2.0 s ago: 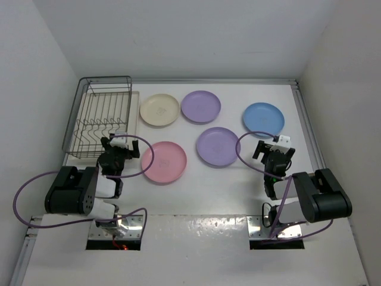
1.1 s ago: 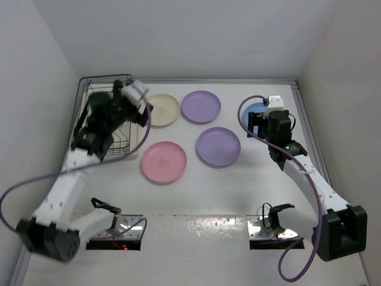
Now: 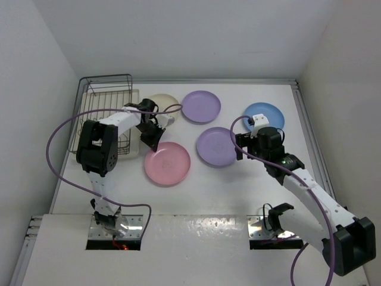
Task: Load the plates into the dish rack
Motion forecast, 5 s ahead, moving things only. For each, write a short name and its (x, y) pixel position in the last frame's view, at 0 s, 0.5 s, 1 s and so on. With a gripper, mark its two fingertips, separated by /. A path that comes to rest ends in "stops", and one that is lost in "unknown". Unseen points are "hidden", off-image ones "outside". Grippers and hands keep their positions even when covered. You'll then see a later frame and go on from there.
pink plate: (167, 163) (155, 122) (87, 110) hidden hidden hidden hidden (82, 123) stops
blue plate: (264, 120) (264, 120) (264, 120) (264, 120) (264, 120) (264, 120) (264, 120) (264, 120) (263, 113) (251, 98) (200, 128)
robot's left gripper: (156, 150)/(156, 150) (147, 88)/(147, 88) (45, 102)/(45, 102) (45, 112)/(45, 112) (56, 116)/(56, 116) (59, 118)/(59, 118) (64, 126)/(78, 128) (57, 102)/(80, 105) (96, 97)/(116, 104) (153, 100)/(168, 111) (176, 115)/(186, 127)
robot's right gripper: (236, 148)/(256, 143) (230, 144)/(250, 137) (213, 139)/(231, 128) (208, 134)/(226, 122) (212, 134)/(230, 122) (226, 128)/(247, 125) (247, 121)/(266, 128) (273, 122)/(286, 136) (281, 126)/(281, 127) (274, 104)/(275, 104) (223, 122)/(224, 122)

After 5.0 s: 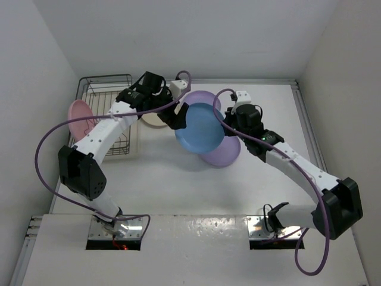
blue plate: (200, 128) (187, 131) (140, 104) (86, 103) (87, 105) hidden (89, 123) stops
purple plate: (218, 147) (218, 147) (218, 147) (218, 147) (218, 147) (218, 147) (218, 147) (218, 147) (218, 147) (211, 150) (202, 155)
robot's left gripper: (176, 115)/(186, 127) (174, 128)/(174, 128) (108, 86)/(109, 86) (70, 107)/(71, 107) (74, 115)/(75, 115) (78, 124)/(81, 124) (74, 116)/(95, 118) (128, 100)/(145, 110) (162, 121)/(174, 131) (174, 130)/(184, 141) (180, 147)/(186, 153)
robot's right gripper: (223, 122)/(224, 122) (214, 130)/(215, 130) (200, 130)/(220, 125) (194, 124)/(213, 118) (194, 128)/(213, 120) (196, 130)/(215, 122) (205, 126)/(225, 123) (221, 103)/(239, 107) (234, 142)/(247, 143) (235, 146)/(235, 146) (221, 149)/(221, 149)

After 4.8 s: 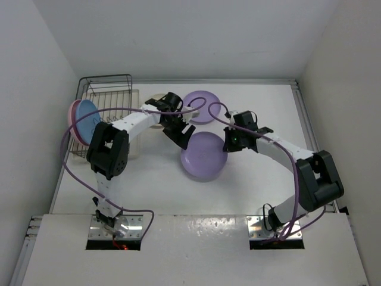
purple plate: (204, 155) (199, 155) (162, 109) hidden hidden hidden hidden (97, 121) (97, 114) (95, 110) (97, 115)
robot's left gripper: (177, 140)/(187, 149) (183, 152)/(183, 152) (147, 106)/(147, 106) (74, 99)/(75, 99) (78, 118)/(79, 118) (80, 127)/(80, 127) (84, 130)/(85, 130) (93, 137)/(93, 136) (88, 124)/(88, 124) (83, 124)/(84, 124) (85, 126)/(86, 126)
robot's right gripper: (224, 149)/(225, 149) (219, 152)/(220, 152) (207, 147)/(224, 145) (204, 138)/(221, 136) (204, 136)/(222, 133) (205, 137)/(222, 134) (205, 137)/(222, 135) (208, 140)/(225, 136) (209, 137)/(227, 133) (211, 139)/(229, 135) (212, 139)/(230, 135)

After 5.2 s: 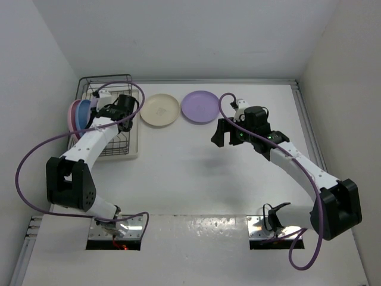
cream plate: (160, 110) (160, 110) (160, 110) (160, 110) (160, 110) (161, 110) (166, 112) (169, 113) (145, 90) (91, 79) (90, 104)
robot's left gripper: (86, 131)/(87, 131) (78, 136)/(97, 133) (101, 104)/(125, 107) (147, 119)/(165, 120) (148, 121)/(165, 118) (143, 124)/(159, 119) (149, 120)/(150, 120) (150, 117)/(151, 117) (133, 72)/(133, 72) (78, 76)/(78, 76) (79, 91)/(79, 91)
robot's right gripper: (212, 139)/(230, 135) (215, 140)/(233, 136) (211, 127)/(228, 125) (214, 113)/(230, 114) (215, 115)/(232, 115) (214, 115)/(230, 115) (215, 114)/(231, 114) (216, 116)/(232, 116) (221, 116)/(238, 116) (226, 120)/(244, 121) (232, 140)/(251, 144)

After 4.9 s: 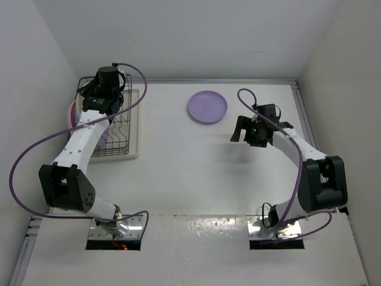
cream plate: (89, 104) (95, 107) (99, 115) (103, 120) stops
purple plate: (207, 107) (207, 107) (207, 107) (207, 107) (207, 107) (207, 107) (207, 107) (208, 112) (183, 108) hidden hidden
robot's left gripper: (79, 91)/(79, 91) (88, 88)/(88, 88) (92, 98)/(92, 98) (97, 109)/(97, 109) (86, 83)/(98, 94) (150, 62)/(162, 75) (181, 102)/(194, 109) (191, 109)/(192, 109) (171, 92)/(171, 92) (98, 68)/(98, 68) (93, 95)/(93, 95)
robot's right gripper: (232, 140)/(250, 144) (233, 140)/(252, 143) (233, 139)/(252, 142) (233, 138)/(252, 141) (233, 138)/(252, 141) (232, 135)/(251, 138) (234, 134)/(253, 138) (235, 135)/(253, 139) (235, 131)/(253, 135) (233, 130)/(251, 134) (232, 130)/(250, 133)

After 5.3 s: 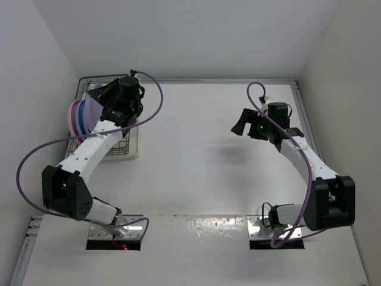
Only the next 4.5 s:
purple plate: (97, 110) (102, 114) (108, 117) (111, 117) (112, 119) stops
robot's left gripper: (90, 92)/(90, 92) (99, 98)/(99, 98) (100, 100)/(100, 100) (107, 99)/(107, 99) (106, 99)/(106, 99) (108, 102)/(108, 105) (101, 83)/(109, 96) (134, 135)/(141, 150) (119, 165)/(130, 176) (127, 167)/(137, 178)
robot's right gripper: (232, 129)/(250, 133) (233, 129)/(250, 132) (233, 129)/(251, 132) (234, 129)/(251, 132) (234, 130)/(252, 133) (235, 131)/(253, 134) (235, 133)/(253, 136) (242, 127)/(261, 132) (243, 158)/(260, 166) (241, 157)/(258, 166)

